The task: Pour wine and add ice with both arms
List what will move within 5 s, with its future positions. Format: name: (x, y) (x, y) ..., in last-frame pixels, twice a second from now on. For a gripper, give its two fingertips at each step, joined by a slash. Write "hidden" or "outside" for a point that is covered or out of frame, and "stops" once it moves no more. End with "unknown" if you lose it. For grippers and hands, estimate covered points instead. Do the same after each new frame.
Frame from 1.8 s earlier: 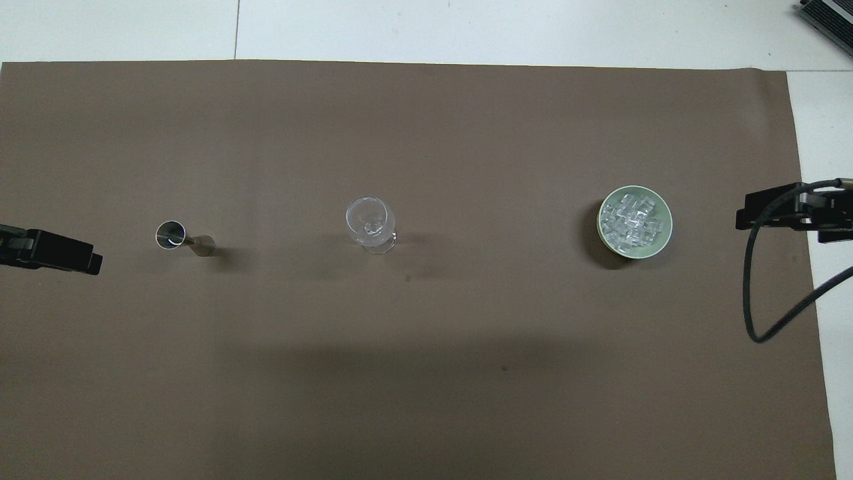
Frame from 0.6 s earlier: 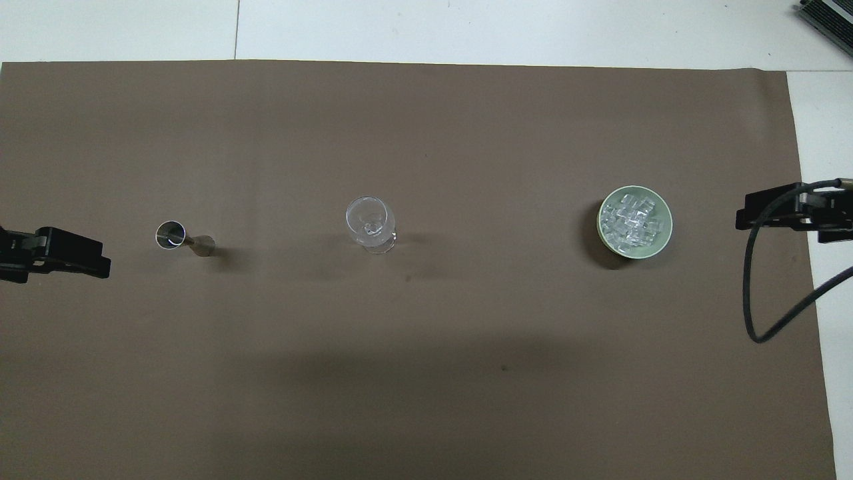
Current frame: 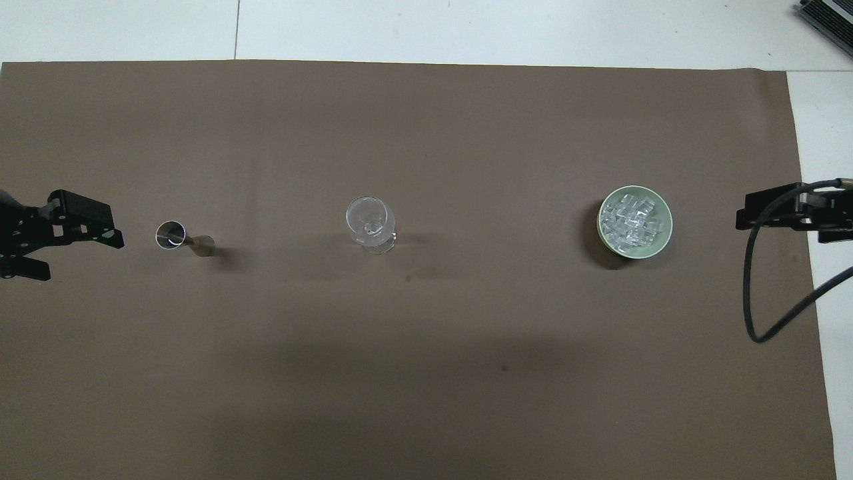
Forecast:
robot's left gripper: (116, 239)/(47, 270) (105, 223)/(54, 272) (106, 217)/(76, 274) (114, 222)/(97, 276) (138, 221)/(133, 270) (162, 213)/(164, 260) (181, 207)/(183, 254) (185, 208)/(186, 255) (191, 218)/(193, 250) (192, 221)/(193, 247) (192, 225)/(193, 245)

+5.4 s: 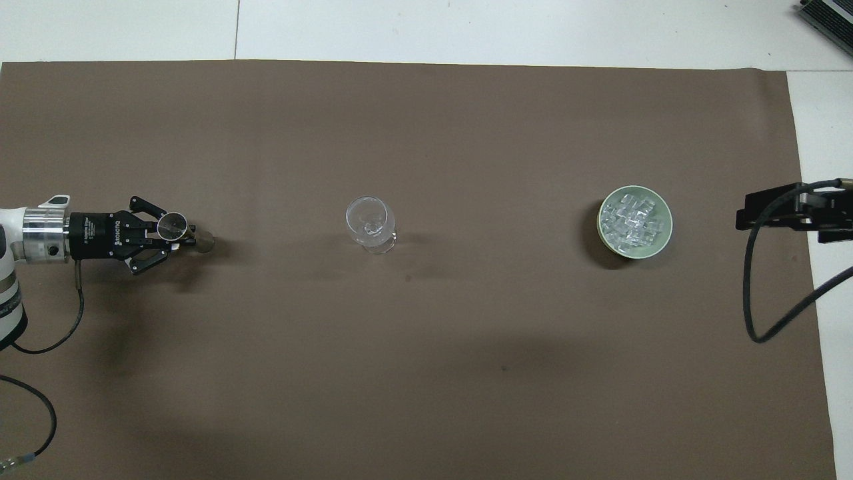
steel jigger: (184, 232) (180, 235) (181, 226) (200, 209) (227, 200) (261, 195) (297, 193) (326, 190) (335, 187) stops
robot's left gripper: (193, 230)/(193, 241) (191, 234)/(191, 245) (187, 223)/(187, 234) (210, 206)/(210, 218) (241, 197)/(242, 209) (286, 191)/(286, 204) (319, 191)/(319, 204) (331, 185)/(331, 199) (326, 178)/(326, 191) stops

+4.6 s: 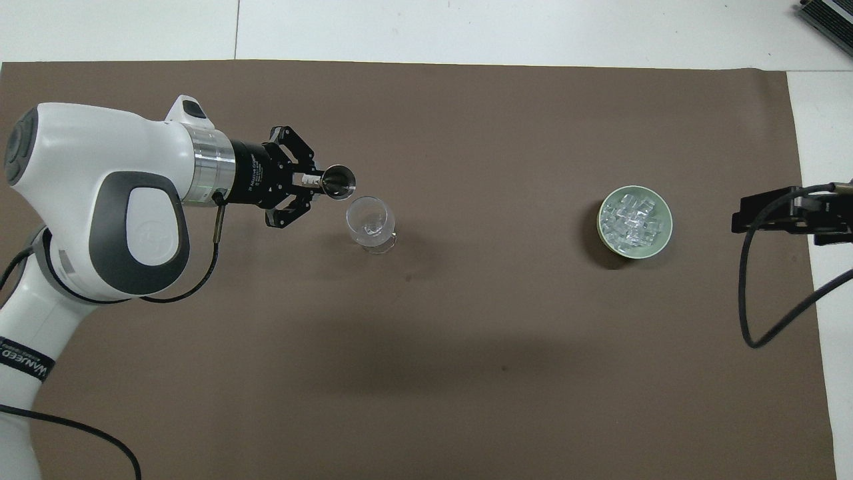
robot's left gripper: (332, 177)/(330, 190) (333, 178)/(329, 190) (335, 181)/(331, 193) (336, 181)/(331, 192) (331, 177)/(326, 188) (334, 175)/(328, 186) (334, 173)/(328, 183) (332, 169)/(326, 180) (333, 168)/(326, 178) (332, 166)/(325, 176) (330, 160)/(323, 169)

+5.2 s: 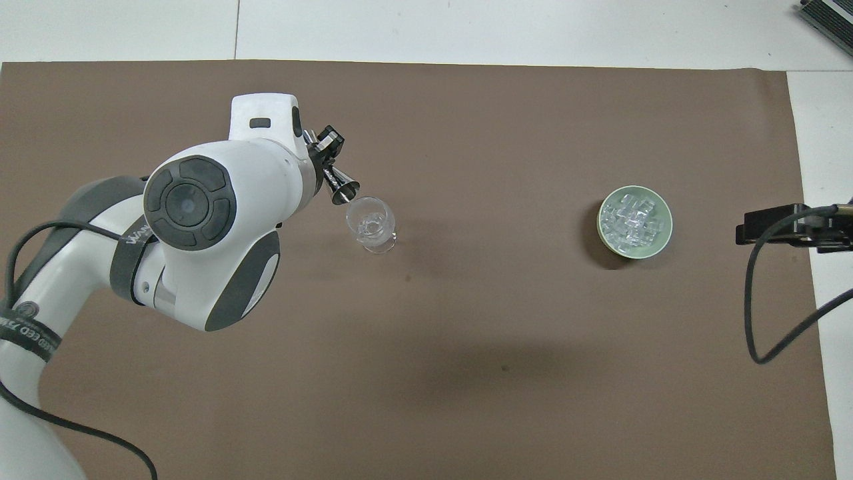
steel jigger: (339, 183) (339, 183) (342, 184) (349, 187) (349, 187) (348, 188) (348, 189) (347, 190) (335, 192) (296, 191) (247, 183)
robot's left gripper: (328, 158)/(320, 167) (326, 156)/(318, 165) (334, 158)/(326, 167) (339, 160)/(331, 169) (338, 162)/(330, 170) (338, 163)/(329, 172) (339, 164)/(330, 172) (338, 163)/(329, 172) (333, 176)/(325, 187) (289, 184)/(287, 197) (244, 181)/(244, 193)
robot's right gripper: (818, 243)/(742, 235) (818, 243)/(742, 235) (818, 243)/(741, 235) (818, 243)/(741, 235) (818, 243)/(741, 235) (818, 243)/(742, 235) (821, 243)/(745, 234) (822, 242)/(746, 233) (823, 242)/(746, 233) (830, 236)/(754, 226) (832, 230)/(756, 220)

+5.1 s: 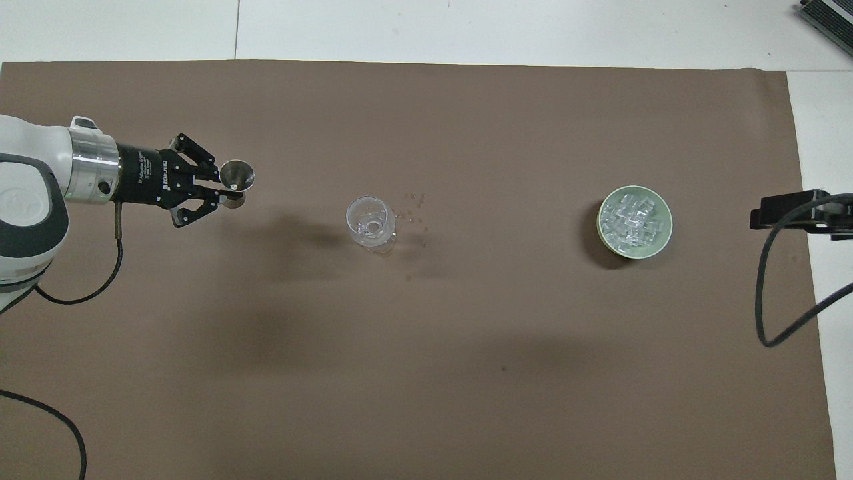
steel jigger: (236, 181) (210, 187) (187, 203) (184, 218) (183, 226) (179, 232) stops
robot's left gripper: (237, 182)/(238, 194) (211, 191)/(213, 202) (193, 204)/(195, 214) (193, 216)/(194, 226) (191, 227)/(193, 237) (179, 215)/(185, 255) (159, 210)/(159, 259) (128, 184)/(114, 237) (127, 166)/(97, 215) (130, 164)/(76, 189) (134, 170)/(63, 173)
robot's right gripper: (832, 230)/(756, 219) (794, 221)/(725, 212) (745, 210)/(685, 205) (701, 208)/(647, 208) (673, 214)/(627, 215) (657, 219)/(617, 220) (652, 220)/(619, 221) (643, 218)/(631, 218) (673, 207)/(660, 206) (701, 214)/(686, 212) (688, 210)/(673, 209)

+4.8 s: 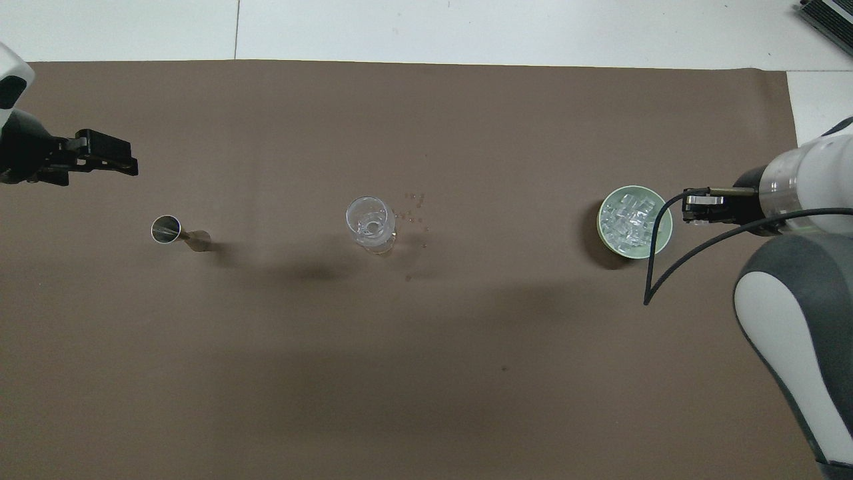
robot's left gripper: (134, 167)/(67, 175) (125, 192)/(50, 189) (118, 201)/(42, 199) (116, 213)/(41, 206) (100, 213)/(21, 206) (89, 213)/(9, 207) stops
robot's right gripper: (701, 214)/(686, 213) (631, 204)/(616, 202) (527, 211)/(512, 208) (426, 206)/(411, 202) (389, 199)/(373, 197) (378, 203)/(363, 201) (375, 207)/(361, 206) (372, 211)/(358, 210) (379, 209)/(355, 208) (386, 213)/(356, 211) (433, 189)/(376, 179)

